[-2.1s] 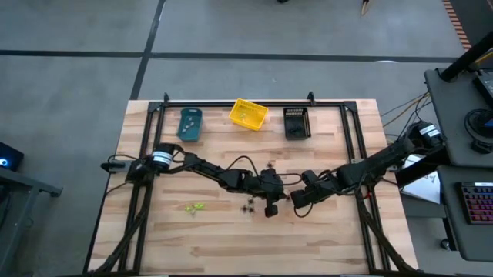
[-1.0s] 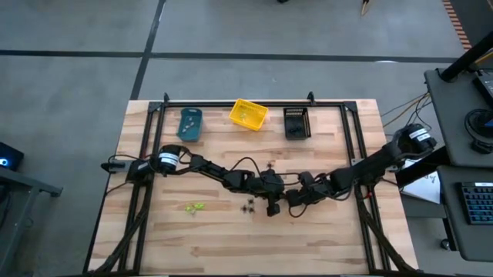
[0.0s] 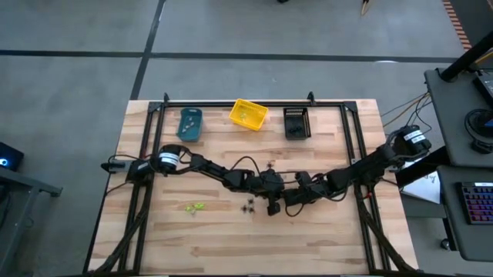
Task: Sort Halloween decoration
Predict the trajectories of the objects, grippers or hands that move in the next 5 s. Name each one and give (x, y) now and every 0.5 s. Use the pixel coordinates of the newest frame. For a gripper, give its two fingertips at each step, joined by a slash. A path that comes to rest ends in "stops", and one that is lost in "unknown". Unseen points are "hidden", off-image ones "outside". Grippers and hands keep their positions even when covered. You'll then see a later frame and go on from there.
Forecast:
robot's left gripper: (286, 196)/(286, 196) (281, 182)/(281, 182) (268, 152)/(268, 152) (259, 143)/(259, 143) (255, 144)/(255, 144) (255, 141)/(255, 141) (249, 145)/(249, 145) (260, 165)/(260, 165) (274, 163)/(275, 168) (271, 163)/(272, 169) (269, 159)/(271, 164)
robot's right gripper: (288, 198)/(288, 198) (288, 196)/(288, 196) (282, 157)/(282, 157) (287, 116)/(287, 116) (296, 124)/(296, 124) (293, 122)/(294, 122) (294, 120)/(297, 118) (295, 141)/(296, 139) (303, 161)/(304, 159) (301, 166)/(302, 164) (301, 166)/(302, 164)

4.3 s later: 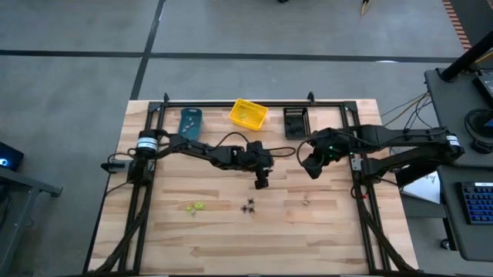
robot's left gripper: (270, 163)/(272, 169) (269, 159)/(271, 165) (267, 161)/(269, 165) (266, 166)/(266, 166) (270, 165)/(270, 165) (271, 163)/(271, 163) (267, 164)/(268, 169) (258, 168)/(258, 168) (249, 165)/(249, 166) (260, 165)/(260, 168) (268, 168)/(268, 169)
robot's right gripper: (301, 165)/(302, 164) (301, 166)/(302, 164) (301, 166)/(302, 164) (300, 165)/(301, 164) (300, 165)/(301, 163) (298, 164)/(299, 163) (288, 164)/(289, 163) (280, 166)/(281, 164) (273, 165)/(274, 164) (276, 170)/(280, 170) (274, 165)/(278, 165)

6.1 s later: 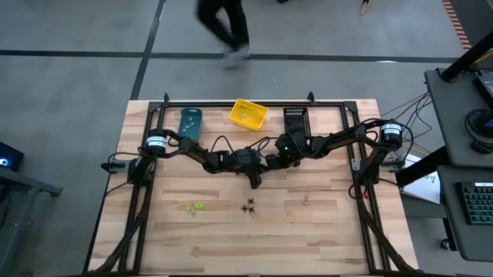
robot's left gripper: (266, 169)/(266, 170) (259, 169)/(260, 170) (260, 168)/(260, 169) (263, 166)/(263, 167) (261, 168)/(261, 170) (260, 169)/(260, 170) (260, 169)/(260, 170) (260, 169)/(261, 170) (260, 168)/(261, 169) (255, 167)/(256, 169) (247, 159)/(248, 160)
robot's right gripper: (268, 168)/(269, 168) (268, 168)/(268, 168) (269, 170)/(269, 170) (268, 171)/(270, 171) (268, 170)/(270, 170) (265, 168)/(268, 168) (264, 171)/(267, 170) (265, 170)/(266, 170) (265, 168)/(265, 168) (265, 166)/(265, 166) (270, 153)/(271, 153)

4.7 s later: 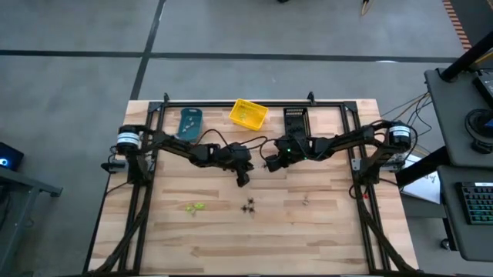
robot's left gripper: (253, 166)/(253, 168) (244, 150)/(245, 152) (237, 138)/(238, 140) (229, 152)/(230, 153) (201, 184)/(204, 188) (182, 204)/(182, 211) (183, 204)/(183, 210) (184, 205)/(185, 211) (184, 207)/(185, 207) stops
robot's right gripper: (266, 164)/(266, 164) (275, 134)/(275, 134) (301, 112)/(301, 112) (294, 117)/(297, 116) (289, 111)/(291, 110) (287, 115)/(289, 114) (284, 121)/(287, 120) stops

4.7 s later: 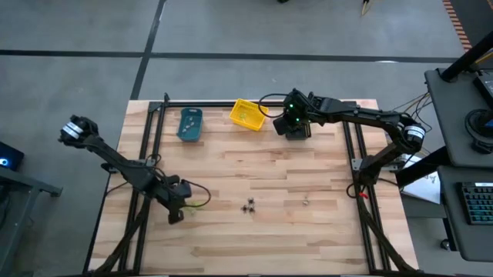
robot's left gripper: (186, 206)/(186, 206) (187, 205)/(187, 206) (189, 204)/(189, 210) (188, 208)/(188, 208) (188, 205)/(188, 205) (209, 163)/(209, 163) (232, 113)/(232, 113) (245, 113)/(245, 113) (246, 110)/(247, 111) (245, 109)/(248, 112) (252, 112)/(254, 116)
robot's right gripper: (283, 120)/(285, 119) (281, 119)/(283, 118) (281, 119)/(283, 118) (281, 119)/(283, 118) (281, 119)/(283, 118) (276, 119)/(278, 118) (281, 115)/(283, 114) (284, 116)/(286, 115) (284, 116)/(286, 115) (280, 127)/(282, 126) (289, 168)/(291, 166)

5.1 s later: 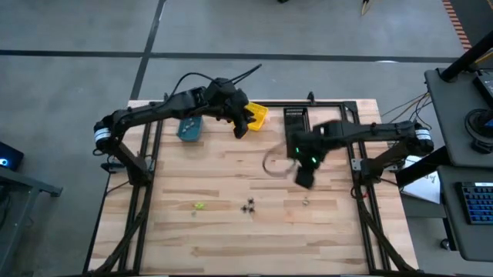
small toy skull: (306, 202) (306, 202) (306, 202) (306, 202) (306, 202) (306, 202) hidden hidden (190, 122) hidden hidden
robot's left gripper: (253, 115)/(255, 119) (245, 129)/(246, 134) (234, 131)/(236, 136) (233, 128)/(234, 133) (234, 127)/(235, 131) (234, 126)/(235, 131) (226, 114)/(227, 118) (201, 94)/(202, 96) (180, 82)/(181, 85) (188, 100)/(189, 103) (210, 134)/(212, 139)
robot's right gripper: (299, 178)/(299, 175) (313, 199)/(312, 196) (311, 202)/(310, 199) (309, 201)/(308, 196) (307, 202)/(306, 196) (307, 201)/(306, 198) (289, 177)/(289, 177) (233, 110)/(233, 110) (196, 109)/(196, 109) (203, 116)/(203, 116) (244, 124)/(244, 124)

